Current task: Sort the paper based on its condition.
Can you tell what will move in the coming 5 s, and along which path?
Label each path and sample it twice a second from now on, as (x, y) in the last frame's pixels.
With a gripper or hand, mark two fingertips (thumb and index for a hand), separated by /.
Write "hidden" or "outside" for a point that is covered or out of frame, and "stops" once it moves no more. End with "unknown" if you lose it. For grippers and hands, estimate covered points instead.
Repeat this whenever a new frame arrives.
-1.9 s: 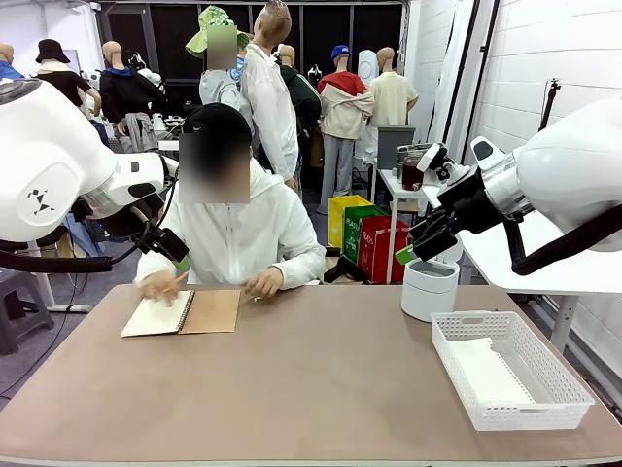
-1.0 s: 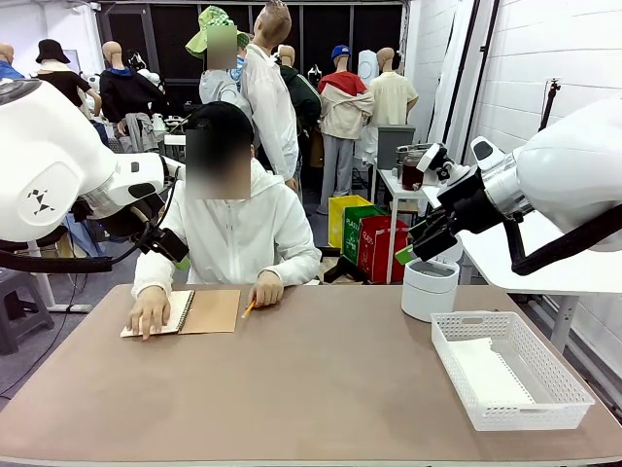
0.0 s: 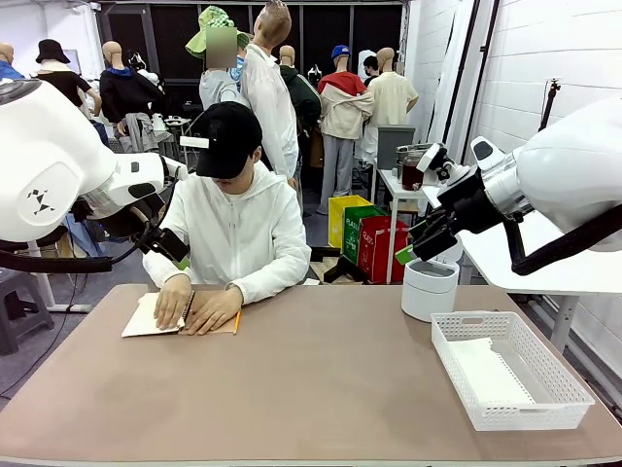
white notebook paper sheet: (160, 308) (179, 288) (174, 285) (170, 283) (187, 271) (194, 273) (200, 270) (206, 259) (210, 254) stops
hand on the left: (183, 311)/(173, 327) (209, 286)/(201, 294) (199, 284)/(194, 291) (185, 294)/(179, 306) (209, 272)/(203, 280) (200, 273)/(196, 280) (193, 271)/(192, 278) (203, 255)/(206, 266) (210, 247)/(213, 261) stops
hand on the right: (192, 312)/(186, 328) (192, 313)/(186, 328) (192, 313)/(186, 328) (192, 313)/(186, 328) (192, 313)/(186, 328) (207, 278)/(199, 288) (221, 247)/(214, 256) (222, 243)/(216, 253) (214, 246)/(206, 252) (210, 244)/(204, 253) (207, 242)/(195, 247)

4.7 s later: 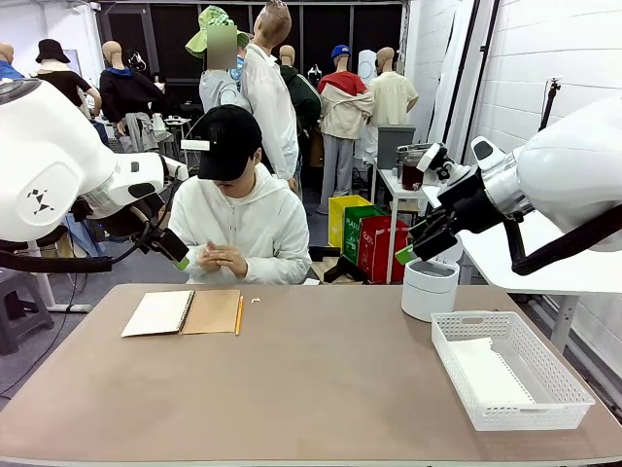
white notebook paper sheet: (212, 256) (207, 253) (208, 252) (235, 262) (262, 271) (280, 343) (294, 387) stops
hand on the left: (212, 245)/(218, 261) (206, 243)/(212, 257) (206, 244)/(212, 255) (199, 255)/(202, 267) (191, 267)/(191, 278) (196, 267)/(193, 277) (197, 266)/(195, 276) (196, 260)/(195, 273) (194, 259)/(193, 272) (214, 253)/(212, 263) outside
hand on the right: (209, 243)/(203, 253) (205, 241)/(190, 242) (208, 232)/(198, 243) (228, 245)/(224, 261) (248, 258)/(249, 278) (268, 332)/(271, 346) (301, 292)/(313, 322) (286, 277)/(292, 294) (281, 280)/(285, 293) (264, 263)/(265, 276) (243, 272)/(249, 280)
robot's right gripper: (412, 237)/(398, 259) (412, 237)/(398, 259) (412, 237)/(398, 259) (412, 237)/(398, 259) (412, 237)/(398, 259) (412, 237)/(398, 259) (412, 237)/(398, 259) (412, 237)/(398, 259) (410, 238)/(397, 260) (372, 259)/(363, 286) (340, 288)/(336, 319)

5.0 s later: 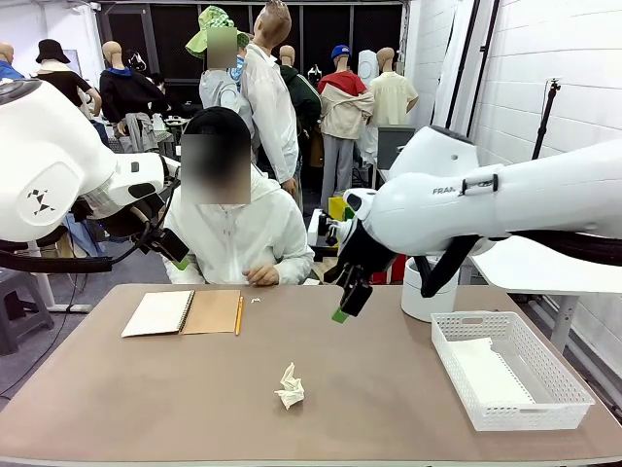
hand on the right: (243, 272)/(249, 280) (256, 290)/(254, 298) outside outside outside outside outside outside outside outside outside
robot's right gripper: (340, 288)/(336, 319) (339, 292)/(335, 323) (337, 294)/(333, 325) (314, 315)/(312, 347) (303, 329)/(304, 362) (303, 336)/(303, 368) (297, 355)/(296, 387) (293, 365)/(293, 397) (290, 372)/(290, 403) stops

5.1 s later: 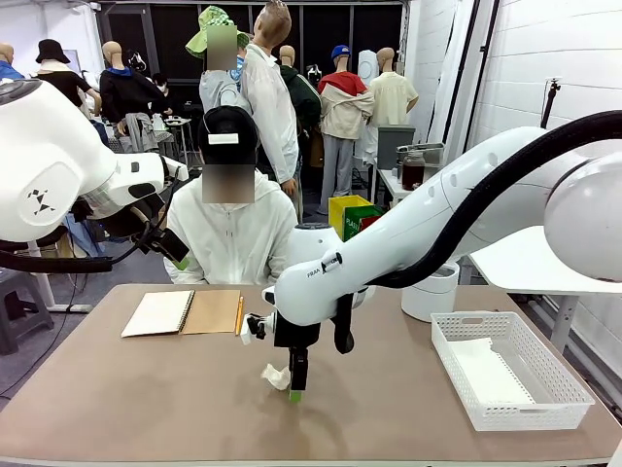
white notebook paper sheet: (278, 377) (263, 380) (258, 381) (258, 381) (258, 381) (258, 381) (258, 380) (287, 343) (316, 305) (344, 274) (369, 269)
robot's right gripper: (293, 373)/(292, 402) (286, 368)/(283, 396) (278, 360)/(274, 388) (263, 367)/(259, 395) (260, 377)/(257, 403) (261, 380)/(258, 406) (258, 387)/(257, 400) (258, 395)/(258, 397) (277, 343)/(277, 344) (349, 288)/(349, 289) (368, 285)/(368, 286)

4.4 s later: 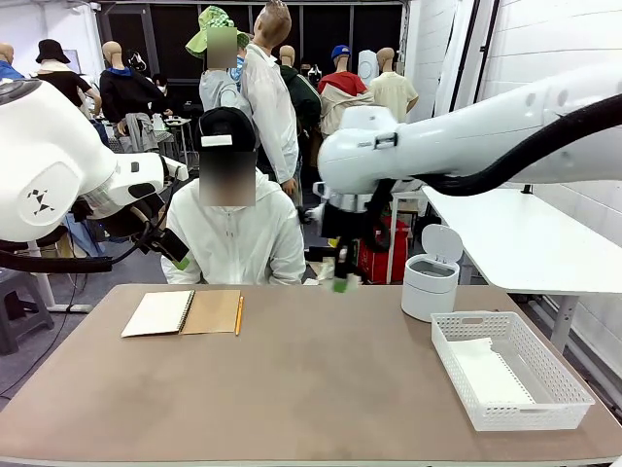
white notebook paper sheet: (339, 275) (364, 270) (389, 264) (415, 261) (425, 257) (429, 254) hidden hidden hidden hidden hidden
robot's right gripper: (334, 292)/(333, 294) (369, 285)/(369, 286) (372, 282)/(371, 283) (417, 269)/(416, 270) (432, 265)/(431, 266) (433, 259)/(432, 261) (435, 263)/(434, 264) (442, 258)/(433, 266) (445, 251)/(426, 268) stops

